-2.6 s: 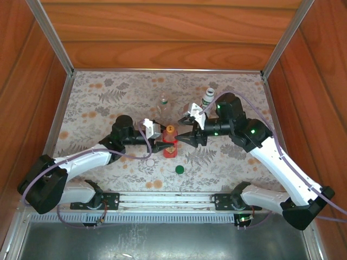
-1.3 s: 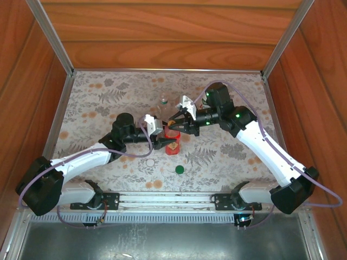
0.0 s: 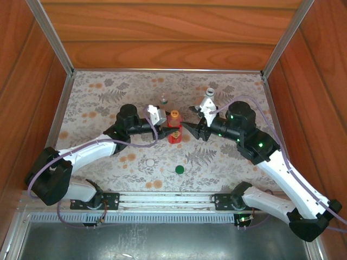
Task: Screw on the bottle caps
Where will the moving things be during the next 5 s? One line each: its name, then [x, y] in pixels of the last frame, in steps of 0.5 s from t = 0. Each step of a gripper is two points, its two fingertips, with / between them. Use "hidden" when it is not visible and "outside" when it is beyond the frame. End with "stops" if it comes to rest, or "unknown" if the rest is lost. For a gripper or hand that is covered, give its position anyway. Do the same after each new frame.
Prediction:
red-labelled bottle: [175, 128] [176, 138] [176, 126] [176, 128] [177, 133] [177, 135] [176, 134] [174, 122] [176, 120] [177, 132] [177, 130]
orange bottle cap: [175, 114] [175, 122] [176, 111] [176, 113] [177, 118] [177, 120] [177, 121] hidden [178, 105] [178, 116] hidden
robot's left gripper: [176, 116]/[179, 128] [179, 126]/[178, 138] [178, 115]/[180, 127] [176, 107]/[182, 117] [179, 121]/[180, 133] [180, 125]/[180, 138] [181, 125]/[180, 137] [177, 107]/[182, 117] [177, 106]/[183, 115] [180, 122]/[181, 133] [182, 126]/[181, 137]
robot's right gripper: [181, 122]/[190, 109] [173, 127]/[176, 117] [173, 114]/[177, 109] [174, 105]/[180, 101] [179, 122]/[184, 108] [173, 124]/[176, 113] [173, 124]/[175, 118] [175, 103]/[180, 99] [176, 100]/[185, 96] [176, 120]/[181, 110] [173, 125]/[175, 117]

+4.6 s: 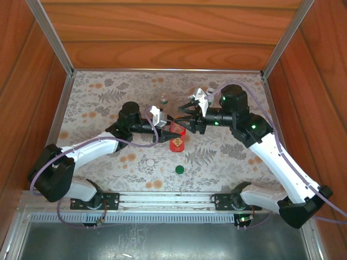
red-labelled bottle: [177, 135] [177, 129] [176, 124] [176, 120] [176, 127] [172, 135] [170, 139] [170, 138] [169, 134] [169, 135] [169, 138]
orange bottle cap: [178, 119] hidden hidden hidden [181, 115] [179, 126] [177, 132] [176, 130] hidden hidden hidden
robot's left gripper: [181, 124]/[181, 136] [182, 126]/[181, 138] [180, 114]/[183, 125] [178, 106]/[184, 114] [179, 118]/[182, 128] [176, 127]/[177, 138] [176, 131]/[176, 142] [174, 131]/[175, 142] [171, 123]/[173, 134] [172, 129]/[173, 140] [173, 131]/[173, 142]
robot's right gripper: [175, 120]/[179, 110] [174, 125]/[175, 119] [175, 111]/[179, 106] [177, 100]/[183, 97] [183, 122]/[191, 110] [180, 138]/[181, 125] [178, 136]/[178, 127] [177, 136]/[177, 130] [174, 125]/[179, 123] [180, 133]/[185, 122] [177, 139]/[176, 130]

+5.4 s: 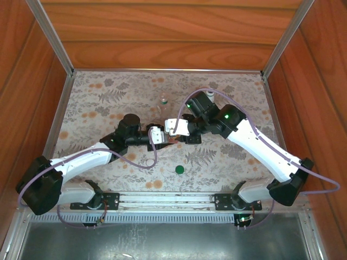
red-labelled bottle: [169, 140] [169, 140] [169, 138] [168, 136] [165, 135] [163, 134] [168, 125] [175, 109] [178, 96] [177, 89] [177, 88]
orange bottle cap: [175, 135] [175, 135] hidden hidden [166, 120] [166, 119] [170, 108] [177, 92] hidden hidden hidden
robot's left gripper: [173, 131]/[174, 143] [173, 132]/[174, 143] [171, 130]/[173, 141] [171, 130]/[172, 141] [167, 126]/[169, 137] [166, 122]/[169, 132] [166, 120]/[169, 132] [152, 120]/[162, 137] [145, 121]/[157, 137] stops
robot's right gripper: [176, 140]/[175, 131] [175, 139]/[174, 133] [173, 134]/[176, 129] [173, 132]/[178, 130] [177, 131]/[187, 120] [166, 125]/[175, 114] [161, 121]/[165, 117] [176, 102]/[182, 99] [175, 82]/[180, 80] [173, 73]/[178, 71] [170, 74]/[180, 70]

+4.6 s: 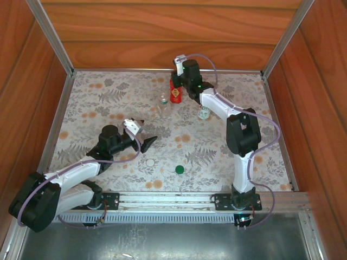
clear plastic bottle: [164, 107] [164, 107] [164, 107] [164, 107] [164, 107] [163, 108] [161, 112] [157, 127] [157, 133] stops
robot's left gripper: [144, 121]/[156, 136] [145, 118]/[158, 133] [149, 105]/[161, 119] [156, 96]/[166, 109] [161, 94]/[168, 105] [163, 97]/[167, 105] [163, 105]/[167, 114] [158, 121]/[162, 130] [154, 122]/[162, 136] stops
robot's right gripper: [172, 73]/[178, 71] [170, 73]/[182, 68] [178, 84]/[192, 77] [189, 99]/[203, 92] [190, 103]/[204, 96] [191, 106]/[204, 99] [190, 107]/[204, 100] [188, 111]/[201, 105] [188, 113]/[201, 106] stops

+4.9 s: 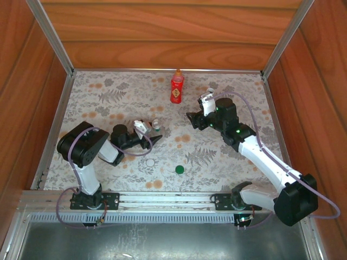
clear plastic bottle: [156, 132] [155, 132] [152, 129] [149, 127] [148, 127] [148, 127] [156, 134] [167, 140] stops
robot's left gripper: [155, 124]/[162, 136] [156, 126]/[161, 135] [152, 124]/[157, 132] [148, 122]/[154, 130] [147, 122]/[154, 130] [148, 122]/[154, 130] [157, 129]/[162, 137] [168, 132]/[172, 145] stops
robot's right gripper: [187, 114]/[200, 107] [184, 118]/[196, 111] [161, 164]/[166, 151] [155, 174]/[157, 160] [148, 169]/[149, 160] [157, 158]/[161, 151] [181, 143]/[188, 139] [185, 141]/[196, 137] [184, 138]/[196, 133] stops

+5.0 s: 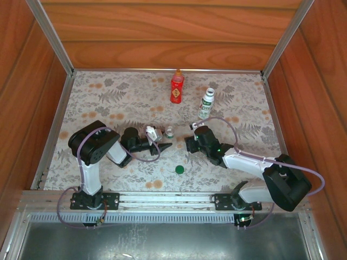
robot's right gripper: [186, 138]/[198, 135] [186, 141]/[198, 138] [186, 142]/[198, 139] [185, 142]/[197, 140] [186, 141]/[194, 140] [187, 141]/[194, 140] [182, 129]/[189, 127] [168, 128]/[175, 125] [167, 130]/[174, 127] stops

